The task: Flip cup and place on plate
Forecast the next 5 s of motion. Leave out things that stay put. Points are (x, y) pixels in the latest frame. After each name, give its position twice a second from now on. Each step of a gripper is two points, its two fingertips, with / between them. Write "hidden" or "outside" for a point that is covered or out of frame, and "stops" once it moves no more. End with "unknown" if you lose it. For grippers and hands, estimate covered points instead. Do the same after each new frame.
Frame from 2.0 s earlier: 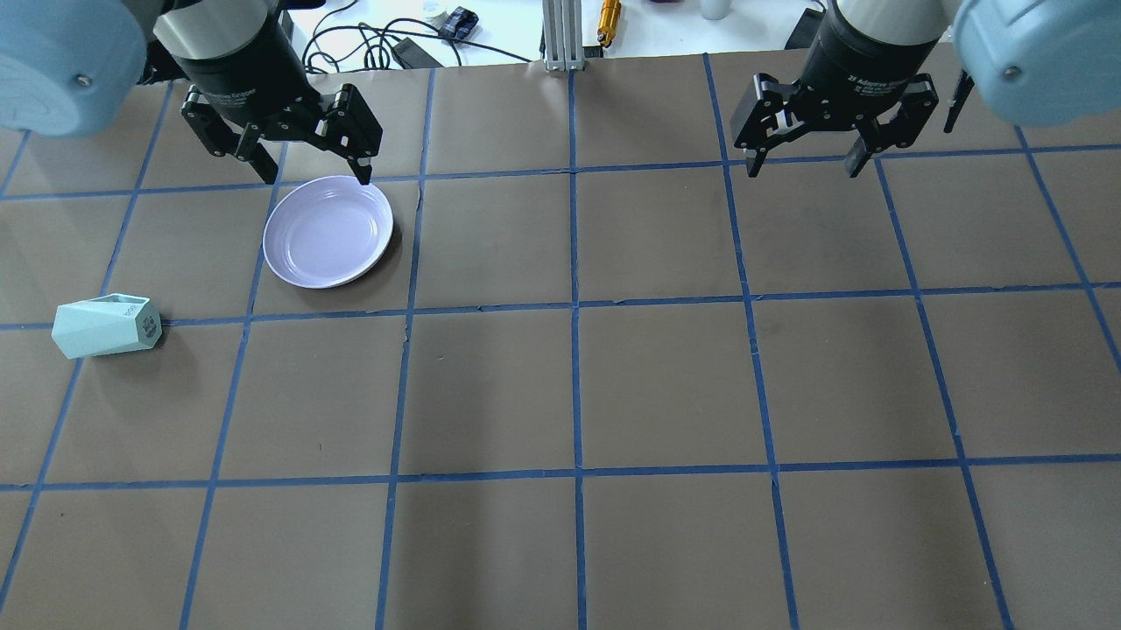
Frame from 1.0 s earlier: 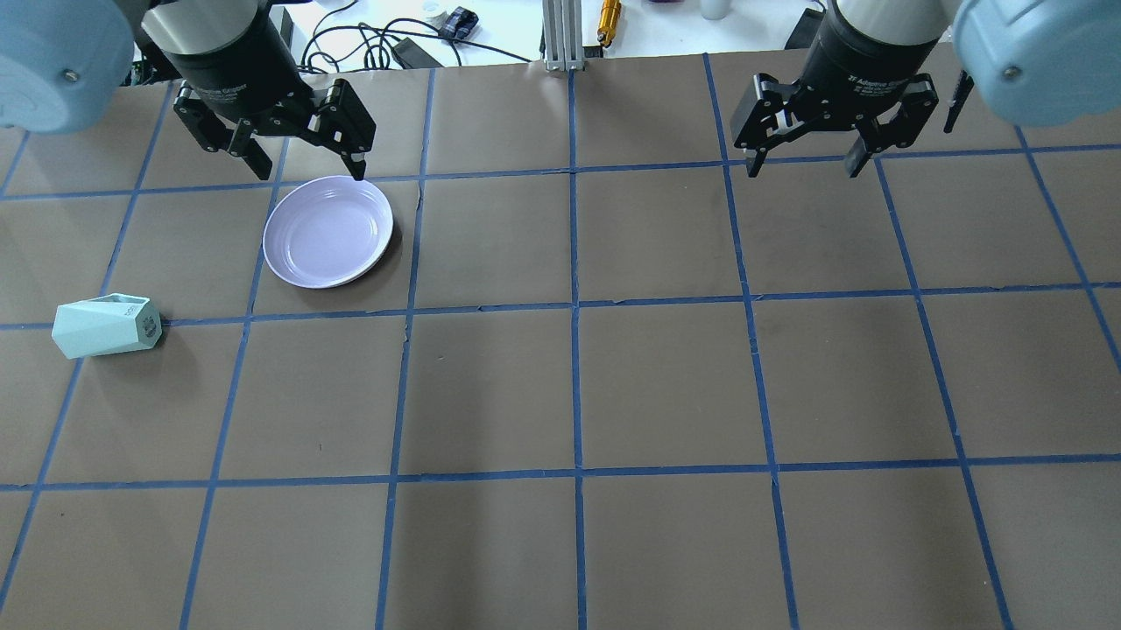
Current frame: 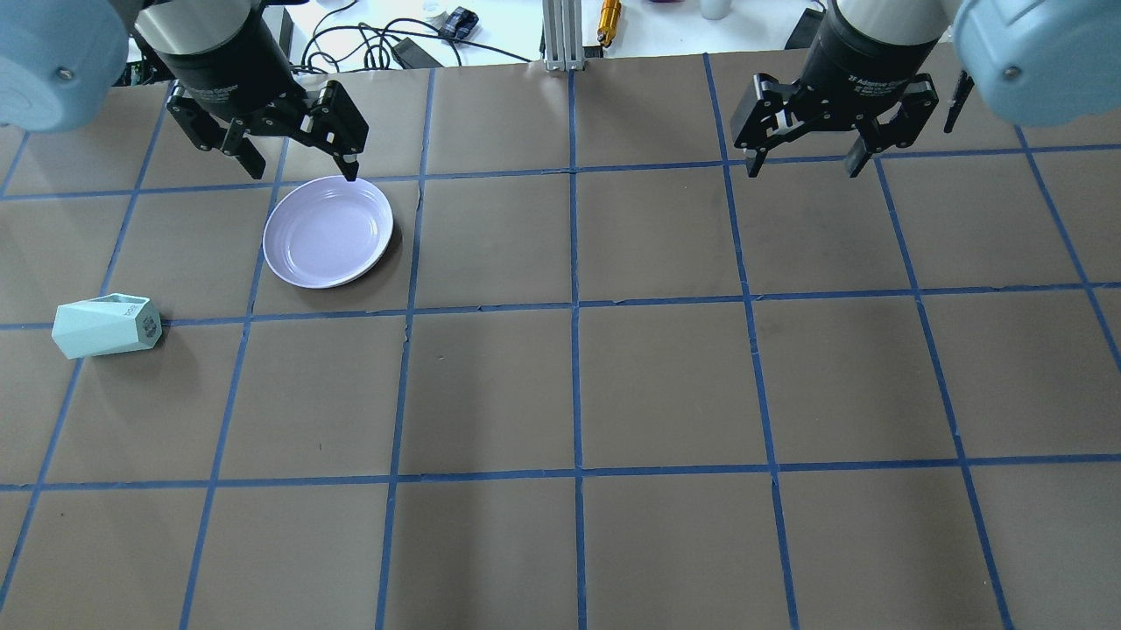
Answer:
robot's left gripper: (267, 174)/(352, 175) (256, 175)/(341, 177) (251, 174)/(337, 175) (185, 179)/(269, 175) (90, 208)/(167, 203) (17, 251)/(81, 248) outside/(42, 284) (1, 311)/(40, 301) (36, 327)/(63, 311) (60, 324)/(72, 302) (87, 331)/(89, 313)

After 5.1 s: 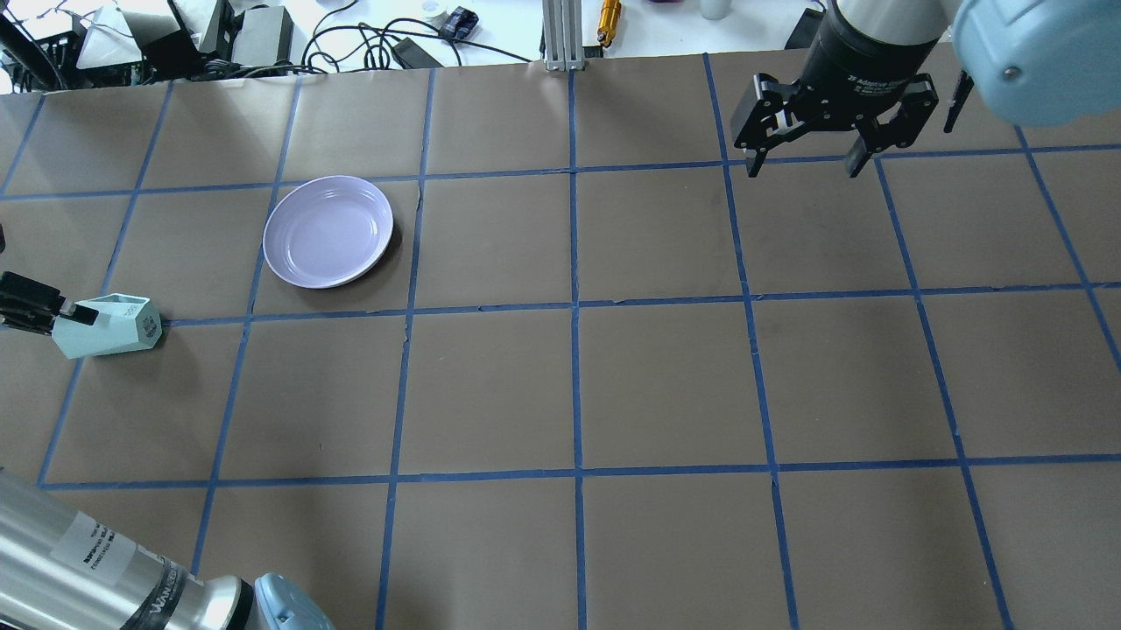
mint green faceted cup: (107, 326) (101, 324) (78, 302) (106, 252) (150, 228) (198, 211) (246, 195) (286, 203) (301, 214) (310, 226) (309, 229)
robot's left gripper: (91, 332)/(92, 315) (99, 324)/(99, 320) (82, 302)/(82, 300) (104, 254)/(105, 252) (180, 218)/(183, 215) (233, 225)/(238, 225) (271, 200)/(277, 201) (310, 210)/(315, 212) (321, 220)/(325, 221) (326, 229)/(332, 231) (298, 204)/(339, 219)

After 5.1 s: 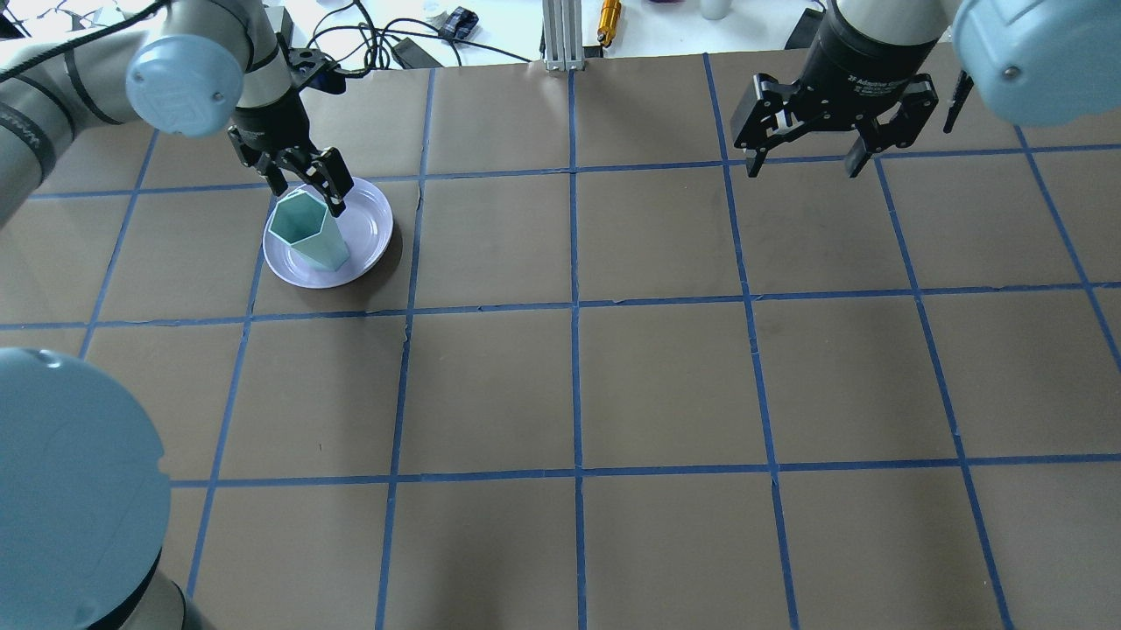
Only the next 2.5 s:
robot's left gripper: (288, 196)/(337, 214) (263, 185)/(329, 202) (272, 203)/(353, 209) (266, 238)/(354, 241) stops

